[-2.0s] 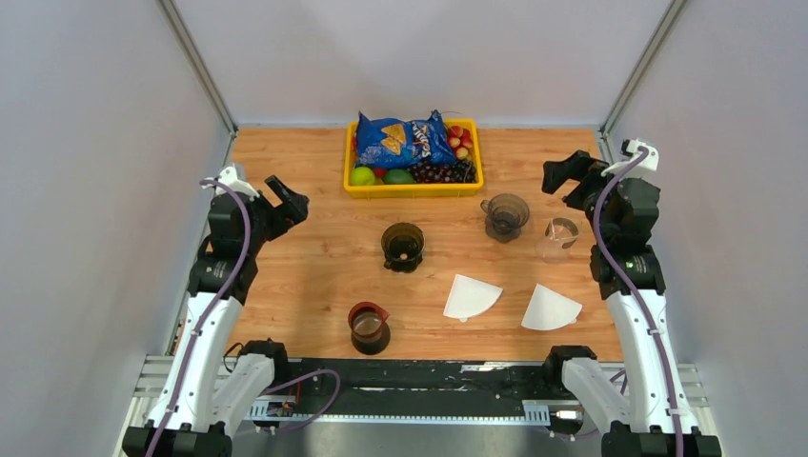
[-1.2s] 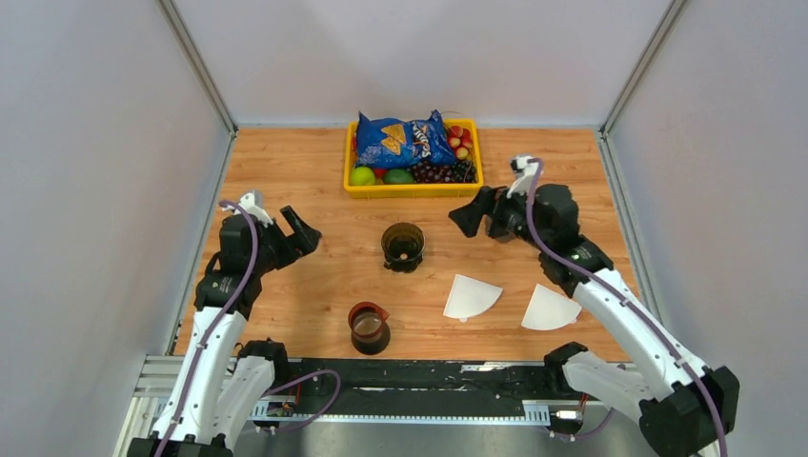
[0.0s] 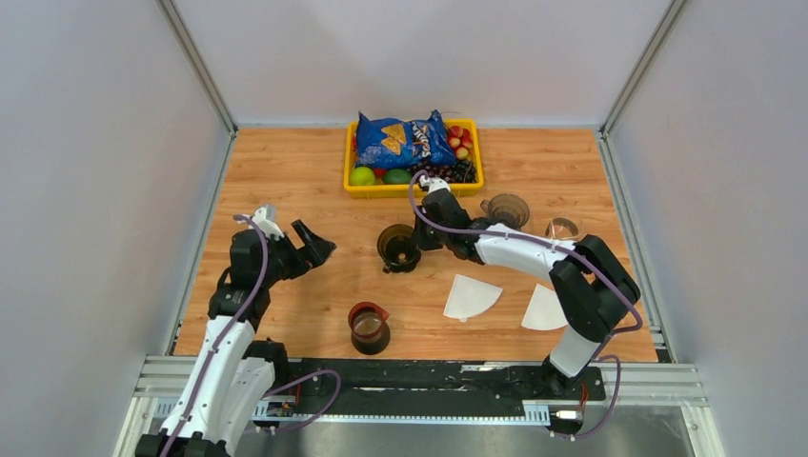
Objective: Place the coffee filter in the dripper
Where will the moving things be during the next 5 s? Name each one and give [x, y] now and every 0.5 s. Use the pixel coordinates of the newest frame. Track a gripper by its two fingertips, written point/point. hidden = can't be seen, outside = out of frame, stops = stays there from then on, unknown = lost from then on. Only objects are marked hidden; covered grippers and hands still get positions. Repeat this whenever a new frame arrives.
dark olive coffee dripper: [399, 247] [389, 242] [370, 285] [365, 301] stops
robot's right gripper: [413, 239]/[415, 238] [403, 232]/[405, 232] [377, 268]/[378, 268] [373, 287]/[375, 286] [372, 288]/[374, 287] [370, 289]/[376, 284] [363, 282]/[391, 261] [428, 252]/[466, 247] [472, 275]/[506, 290] [479, 278]/[504, 300] [477, 275]/[498, 297]

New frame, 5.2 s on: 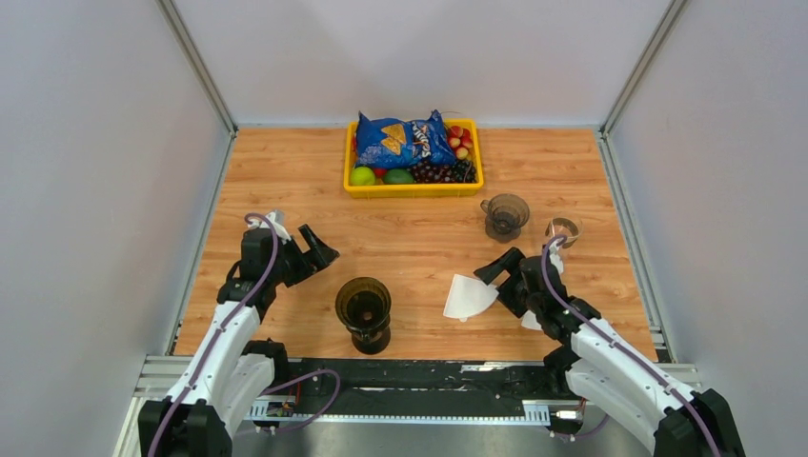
white paper coffee filter: [470, 297] [467, 296] [466, 295] [464, 295] [461, 294] [457, 293] [463, 281] [460, 261] [457, 252] stops
robot's left gripper: [312, 267]/[337, 253] [312, 268]/[337, 254] [314, 269]/[339, 255] [314, 269]/[340, 256] [315, 270]/[340, 256] [315, 270]/[340, 256] [306, 250]/[333, 235] [343, 195]/[375, 198] [415, 231]/[448, 248] [433, 232]/[466, 250] [437, 235]/[460, 246]
robot's right gripper: [476, 272]/[497, 294] [475, 274]/[494, 296] [472, 273]/[490, 293] [471, 273]/[485, 289] [474, 281]/[482, 292] [478, 290]/[479, 290] [473, 266]/[473, 266] [469, 241]/[469, 241] [468, 234]/[468, 234] [463, 234]/[463, 234] [461, 236]/[461, 236]

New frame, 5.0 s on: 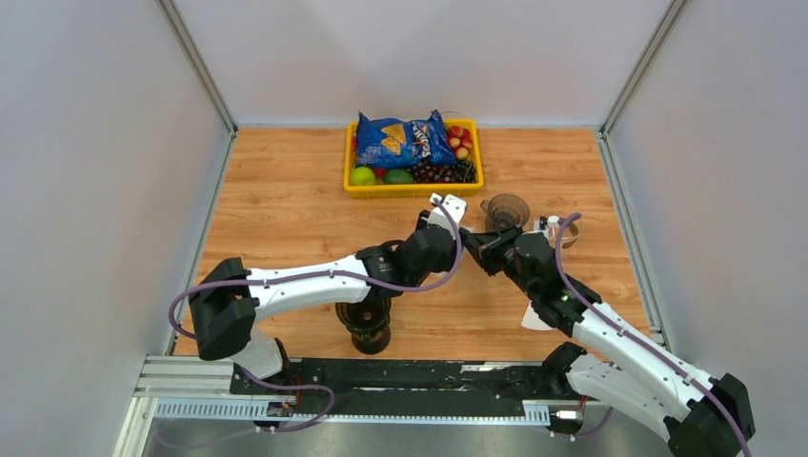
white paper coffee filter: [452, 251] [446, 252] [436, 254] [431, 256] [432, 256] [434, 256] [435, 255] [433, 250] [433, 249] [430, 239] [393, 244]
robot's left gripper: [439, 235]/[460, 245] [452, 241]/[452, 241] [438, 246]/[438, 246] [435, 244]/[435, 244] [433, 242]/[433, 242] [432, 239]/[432, 239] [427, 238]/[427, 238] [417, 239]/[417, 239] [415, 239]/[415, 239] [411, 229]/[411, 229] [397, 219]/[397, 219]
robot's right gripper: [461, 236]/[461, 236] [460, 235]/[461, 238] [451, 221]/[470, 231] [444, 241]/[464, 249] [440, 247]/[458, 253] [434, 259]/[449, 263] [440, 257]/[445, 259] [445, 253]/[445, 253] [441, 245]/[457, 247] [463, 229]/[496, 235] [470, 244]/[505, 252]

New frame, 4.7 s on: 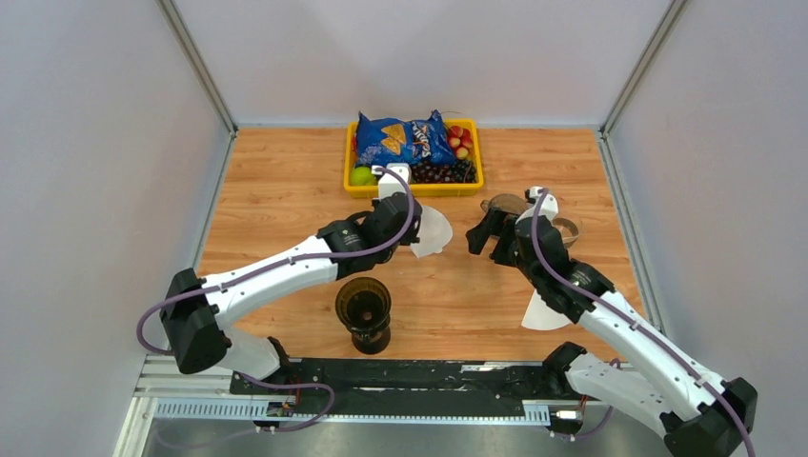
white paper coffee filter: [428, 231] [370, 253] [363, 282] [365, 296] [365, 298] [365, 298] [365, 298] [365, 298] [365, 300] stops
robot's left gripper: [410, 220]/[410, 220] [367, 231]/[367, 231] [349, 272]/[349, 272] [351, 279]/[362, 281] [339, 268]/[361, 271] [368, 271]/[373, 273] [366, 297]/[367, 298] [370, 303]/[371, 304] [368, 312]/[369, 312] stops
robot's right gripper: [469, 233]/[504, 241] [469, 245]/[504, 252] [470, 247]/[505, 253] [472, 247]/[507, 253] [474, 245]/[509, 251] [476, 248]/[511, 254] stops

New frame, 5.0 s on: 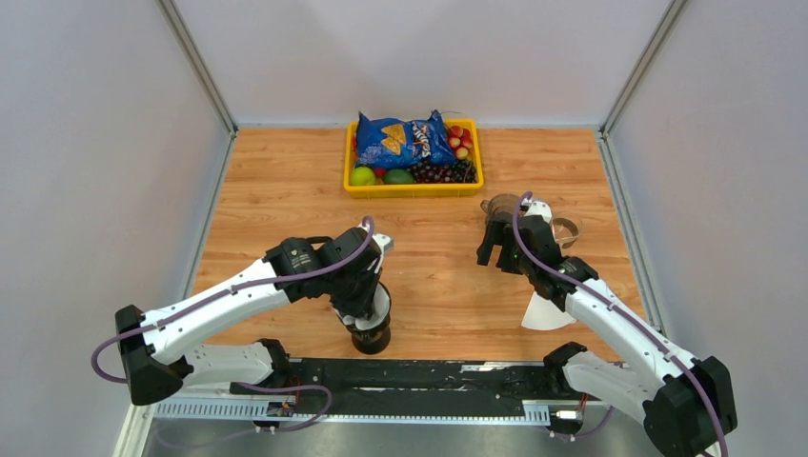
robot's left gripper: [369, 315]/[370, 316] [368, 314]/[372, 316] [368, 311]/[375, 313] [368, 311]/[374, 313] [369, 308]/[376, 311] [369, 304]/[376, 307] [365, 290]/[378, 296] [359, 251]/[396, 265] [331, 205]/[373, 205] [301, 227]/[338, 218] [295, 231]/[331, 221]
robot's right gripper: [479, 251]/[515, 257] [479, 251]/[515, 257] [480, 250]/[515, 256] [480, 250]/[516, 256] [480, 249]/[516, 256] [480, 250]/[516, 256] [481, 250]/[516, 256] [481, 248]/[517, 255] [483, 248]/[518, 255] [486, 233]/[520, 247] [460, 205]/[497, 197]

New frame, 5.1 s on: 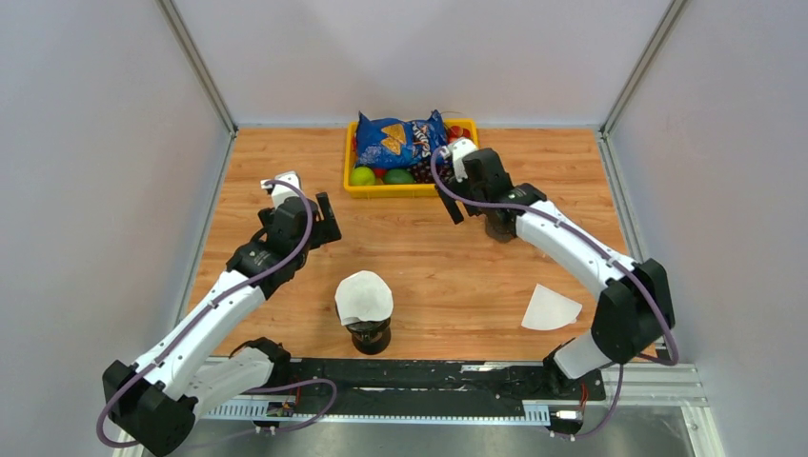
smoky grey coffee dripper: [505, 216] [505, 218] [505, 220] [505, 219] [503, 214] [495, 210] [523, 209] [553, 209] [574, 210] stops
robot's right gripper: [456, 207]/[488, 188] [464, 216]/[479, 191] [481, 217]/[492, 198] [486, 211]/[490, 205] [484, 209]/[486, 205] [473, 196]/[476, 192] [546, 159]/[552, 160] [592, 180]/[597, 182] [580, 187]/[585, 189] [586, 190]/[590, 192] [581, 190]/[590, 194]

